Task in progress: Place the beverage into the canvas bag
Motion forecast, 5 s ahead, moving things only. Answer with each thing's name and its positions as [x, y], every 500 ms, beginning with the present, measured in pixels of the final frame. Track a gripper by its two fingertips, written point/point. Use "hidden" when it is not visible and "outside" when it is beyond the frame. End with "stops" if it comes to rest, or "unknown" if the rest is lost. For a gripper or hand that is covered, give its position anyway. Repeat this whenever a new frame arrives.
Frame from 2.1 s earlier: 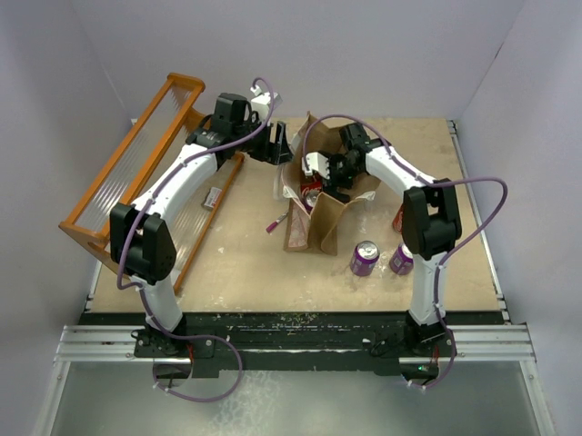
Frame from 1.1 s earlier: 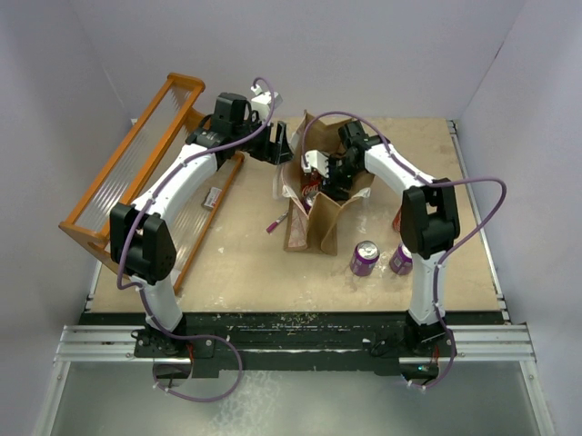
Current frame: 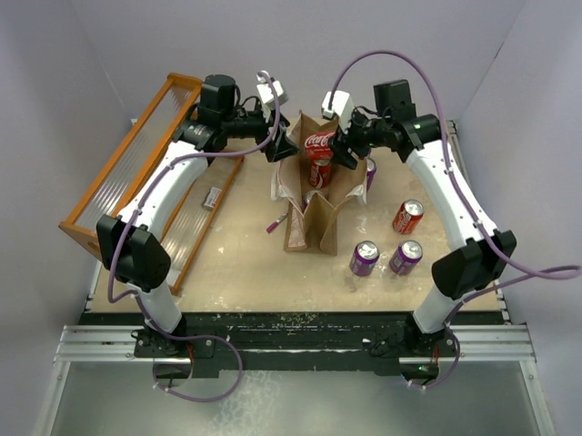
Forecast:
red Coca-Cola can: [320, 144] [315, 134] [284, 143] [257, 151] [248, 159] [244, 174] [258, 236] [257, 255] [256, 261] stops
robot's left gripper: [290, 124]/[301, 149] [276, 118]/[282, 157] [253, 117]/[260, 159] [245, 149]/[252, 188] [236, 155]/[245, 193] [197, 150]/[217, 182] [132, 127]/[170, 136] [126, 134]/[165, 140] [134, 142]/[171, 147] [142, 141]/[177, 148] [149, 137]/[181, 143]
robot's right gripper: [331, 158]/[340, 136] [320, 148]/[331, 128] [287, 149]/[296, 132] [260, 160]/[268, 144] [250, 162]/[258, 146] [246, 174]/[254, 155] [263, 246]/[261, 223] [257, 262]/[252, 238] [260, 270]/[254, 248] [259, 271]/[253, 246] [249, 264]/[244, 233]

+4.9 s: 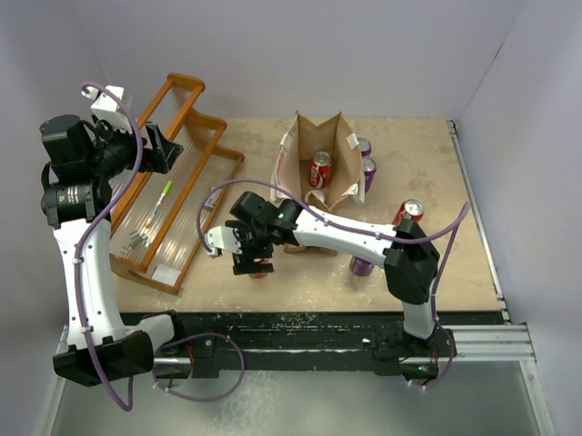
red Coca-Cola can: [320, 170] [320, 170] [320, 170] [320, 170] [318, 171] [317, 181] [314, 193] stops
robot's left gripper: [148, 139]/[180, 145] [191, 132]/[215, 134] [264, 143]/[284, 142] [286, 155]/[288, 154] [290, 149]/[290, 149] [291, 146]/[291, 146] [295, 146]/[295, 146] [297, 137]/[297, 137] [294, 152]/[299, 154] [289, 159]/[298, 168] [293, 126]/[307, 143]
robot's right gripper: [254, 270]/[248, 240] [300, 157]/[319, 127] [343, 150]/[367, 140] [352, 157]/[353, 157] [354, 150]/[354, 150] [357, 148]/[357, 148] [358, 151]/[359, 150] [350, 145]/[351, 145] [342, 177]/[352, 169] [341, 178]/[356, 165] [341, 155]/[362, 138]

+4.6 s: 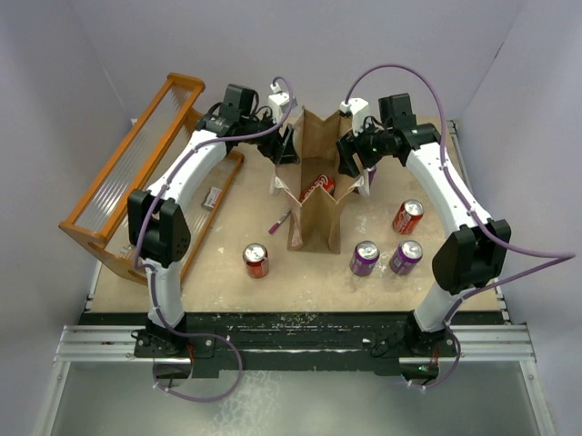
robot's left gripper: [288, 149]/[300, 161] [306, 129]/[319, 148] [327, 139]/[339, 161] [312, 180]/[330, 197] [307, 197]/[327, 211] [316, 206]/[326, 213] [311, 178]/[322, 189] [321, 124]/[321, 124] [320, 164]/[332, 185] [316, 179]/[330, 198] [320, 184]/[334, 204]
robot's right gripper: [339, 170]/[357, 155] [348, 145]/[372, 129] [374, 138]/[402, 128] [382, 142]/[410, 133] [387, 146]/[415, 140] [386, 146]/[414, 140] [387, 146]/[415, 139] [385, 143]/[412, 135] [382, 143]/[409, 135] stops

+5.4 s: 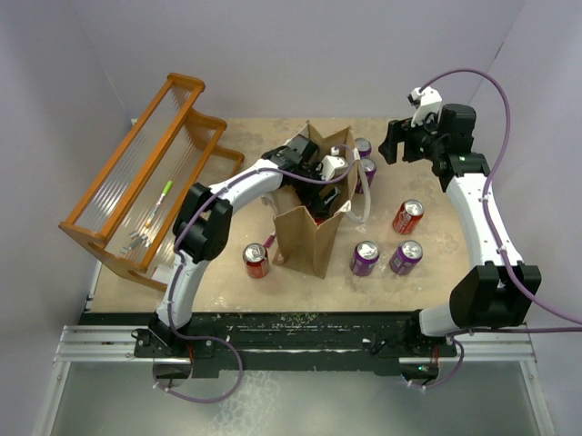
brown canvas bag: [313, 199] [312, 203] [313, 203] [316, 212] [317, 216] [317, 211] [312, 206] [311, 207] [310, 209] [309, 212] [308, 215]
red Coca-Cola can: [316, 215] [316, 218] [318, 215] [321, 213] [322, 212] [322, 212] [321, 214] [321, 213] [322, 211] [324, 209] [325, 207]
robot's left gripper: [316, 198]/[327, 218] [315, 170]/[325, 195] [308, 175]/[312, 201] [315, 193]/[315, 218] [318, 205]/[312, 232] [324, 184]/[317, 213] [319, 191]/[309, 222] [309, 226]/[297, 255] [316, 232]/[306, 262] [323, 203]/[315, 233] [309, 211]/[292, 235]
robot's right gripper: [380, 147]/[406, 140] [351, 145]/[372, 132] [341, 162]/[350, 155] [353, 191]/[358, 186] [350, 191]/[353, 186] [346, 189]/[358, 175] [348, 175]/[360, 159] [328, 203]/[332, 192] [341, 232]/[343, 225] [344, 224]/[347, 217] [342, 218]/[345, 211]

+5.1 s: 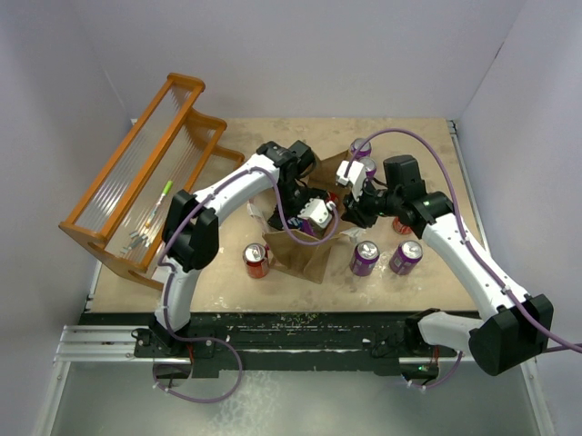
brown canvas bag: [307, 215] [308, 214] [310, 211] [310, 207] [309, 206] [310, 206] [313, 206] stops
purple Fanta can: [306, 228] hidden hidden [315, 204] [312, 182] [317, 181] [320, 183] hidden hidden [314, 187] hidden
robot's left gripper: [307, 213]/[289, 236] [308, 223]/[288, 241] [307, 224]/[293, 239] [310, 183]/[302, 205] [309, 172]/[305, 194] [312, 161]/[314, 184] [311, 166]/[314, 188] [311, 173]/[314, 194] [315, 176]/[318, 197] [318, 171]/[325, 198] [316, 163]/[327, 192]
robot's right gripper: [341, 216]/[345, 209] [341, 215]/[345, 209] [343, 212]/[346, 206] [341, 194]/[344, 189] [336, 178]/[339, 173] [341, 172]/[345, 168] [349, 159]/[354, 155] [352, 170]/[358, 163] [355, 171]/[361, 164] [357, 182]/[363, 174] [355, 181]/[362, 173]

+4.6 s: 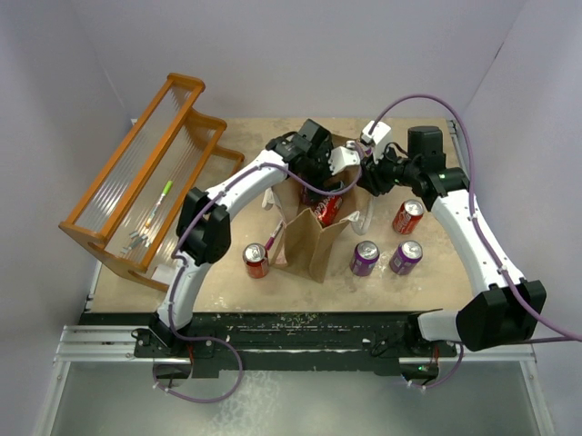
red Coca-Cola can: [327, 210] [328, 209] [328, 208] [329, 208] [333, 207] [333, 208] [331, 210] [324, 191] [323, 169] stops
robot's left gripper: [318, 170]/[325, 197] [315, 165]/[326, 193] [312, 193]/[327, 214] [303, 214]/[324, 230] [311, 211]/[332, 226] [314, 215]/[330, 227] [311, 214]/[323, 230] [303, 180]/[314, 197] [310, 156]/[317, 176] [313, 154]/[317, 176] [315, 154]/[320, 174]
robot's right gripper: [356, 182]/[363, 174] [355, 181]/[362, 173] [355, 181]/[362, 173] [357, 179]/[365, 171] [357, 181]/[365, 173] [357, 185]/[365, 177] [358, 185]/[366, 177] [359, 181]/[367, 173] [346, 172]/[356, 160] [328, 181]/[338, 160] [322, 180]/[330, 165]

